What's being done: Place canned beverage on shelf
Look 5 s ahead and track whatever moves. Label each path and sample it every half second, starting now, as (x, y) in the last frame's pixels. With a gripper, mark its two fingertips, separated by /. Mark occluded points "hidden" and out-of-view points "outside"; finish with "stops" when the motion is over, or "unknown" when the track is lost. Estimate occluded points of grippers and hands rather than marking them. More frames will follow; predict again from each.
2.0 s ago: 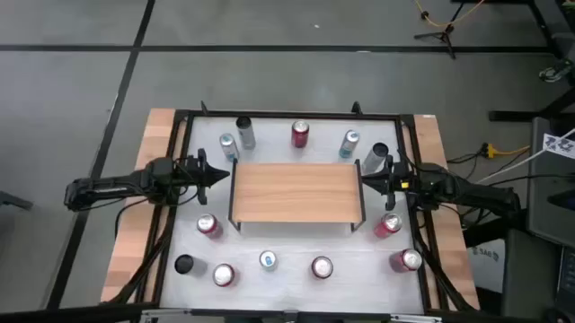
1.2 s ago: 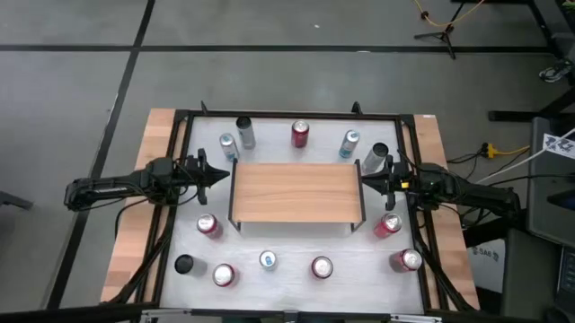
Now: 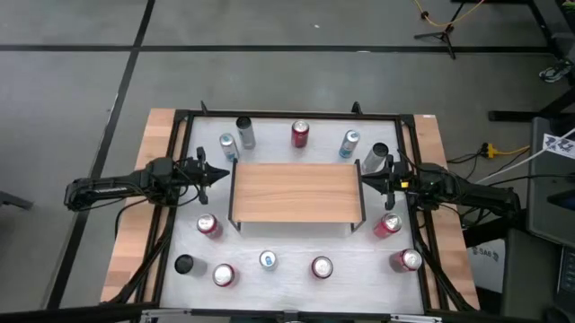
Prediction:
robot's right gripper: (361, 180)/(361, 178) (375, 177)/(375, 175) (402, 157)/(402, 149) (386, 160)/(388, 141) (383, 160)/(383, 139) (380, 136)/(393, 117) (378, 138)/(394, 126) (374, 146)/(392, 137) (368, 151)/(385, 142) (371, 152)/(389, 143) (368, 162)/(384, 152)

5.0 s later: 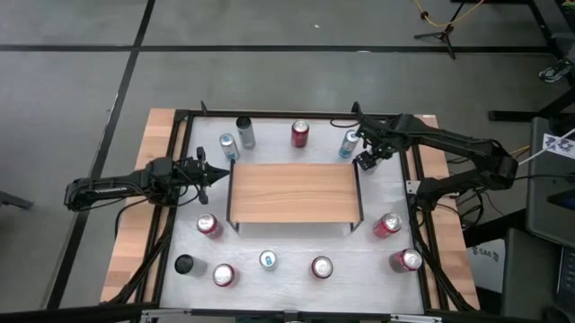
silver can with black top: (372, 159) (371, 159) (372, 153) (376, 137) (369, 132) (359, 141) (347, 146) (344, 148) (342, 149) stops
robot's left gripper: (231, 173)/(231, 173) (231, 173)/(231, 173) (231, 173)/(231, 173) (231, 173)/(231, 173) (229, 168)/(229, 168) (220, 158)/(220, 158) (209, 161)/(209, 162) (228, 153)/(228, 162) (265, 148)/(265, 158) (291, 149)/(292, 159) (311, 153)/(311, 162)
robot's right gripper: (368, 162)/(384, 152) (368, 161)/(381, 153) (371, 153)/(384, 146) (376, 136)/(389, 128) (373, 129)/(386, 124) (363, 135)/(376, 133) (349, 140)/(361, 138) (344, 142)/(356, 140) stops

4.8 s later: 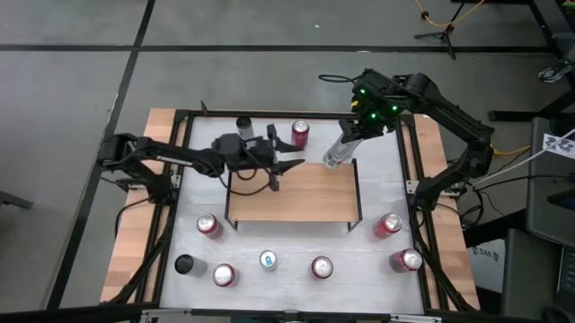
silver can with black top: (342, 149) (340, 159) (338, 160) (338, 160) (338, 162) (338, 167) stops
robot's left gripper: (305, 150)/(306, 160) (314, 157)/(315, 167) (313, 152)/(315, 161) (315, 161)/(316, 170) (314, 166)/(315, 175) stops
robot's right gripper: (344, 142)/(356, 140) (341, 154)/(354, 150) (339, 155)/(351, 151) (339, 154)/(351, 150) (339, 156)/(351, 150) (339, 166)/(349, 157) (340, 168)/(349, 157) stops

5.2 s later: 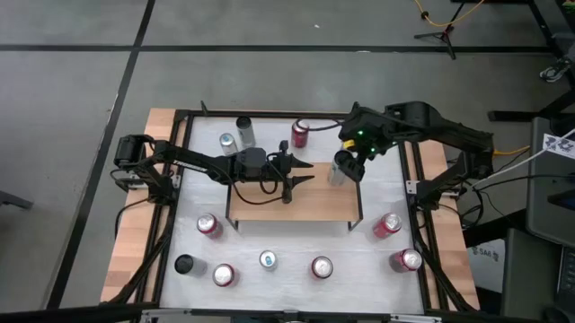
robot's left gripper: (313, 167)/(314, 177) (314, 167)/(314, 176) (314, 163)/(316, 172) (317, 153)/(319, 163) (316, 144)/(318, 153) (330, 148)/(332, 156) (331, 152)/(333, 160) (331, 157)/(333, 166) (333, 165)/(334, 175) (330, 163)/(333, 172) (328, 159)/(331, 168)
robot's right gripper: (339, 168)/(348, 150) (354, 163)/(362, 144) (369, 182)/(375, 159) (357, 201)/(360, 187) (350, 193)/(351, 188) (348, 188)/(349, 184) (347, 173)/(349, 170) (351, 173)/(353, 170) (353, 173)/(355, 169) (353, 174)/(355, 171) (354, 182)/(356, 179)

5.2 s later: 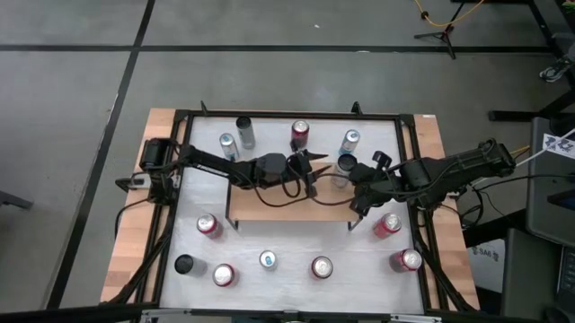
robot's left gripper: (328, 156)/(331, 165) (331, 163)/(333, 173) (331, 164)/(333, 174) (332, 168)/(333, 177) (332, 167)/(333, 177) (332, 164)/(334, 173) (332, 163)/(333, 172) (332, 163)/(333, 172) (332, 163)/(333, 172) (331, 158)/(333, 167) (329, 154)/(332, 163)
robot's right gripper: (352, 182)/(354, 179) (351, 178)/(353, 175) (352, 176)/(354, 172) (354, 172)/(356, 169) (353, 171)/(355, 167) (353, 169)/(356, 165) (354, 165)/(356, 162) (353, 164)/(356, 161) (353, 162)/(356, 159) (355, 154)/(358, 151) (356, 154)/(358, 151)

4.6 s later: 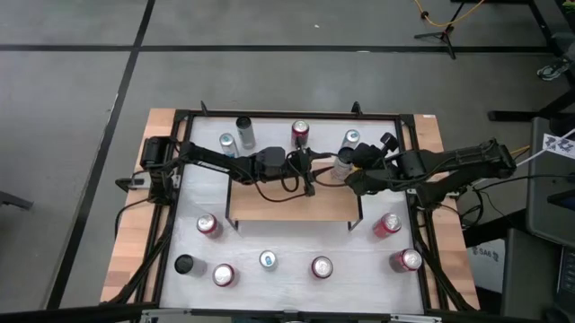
robot's left gripper: (331, 158)/(333, 167) (329, 153)/(332, 162) (319, 151)/(321, 160) (282, 128)/(285, 137) (262, 107)/(266, 116) stops
robot's right gripper: (355, 154)/(358, 151) (357, 155)/(359, 152) (367, 145)/(370, 142) (380, 117)/(382, 114) (388, 99)/(391, 96) (377, 101)/(392, 89) (354, 111)/(368, 97) (353, 124)/(362, 109) (349, 138)/(355, 123) stops

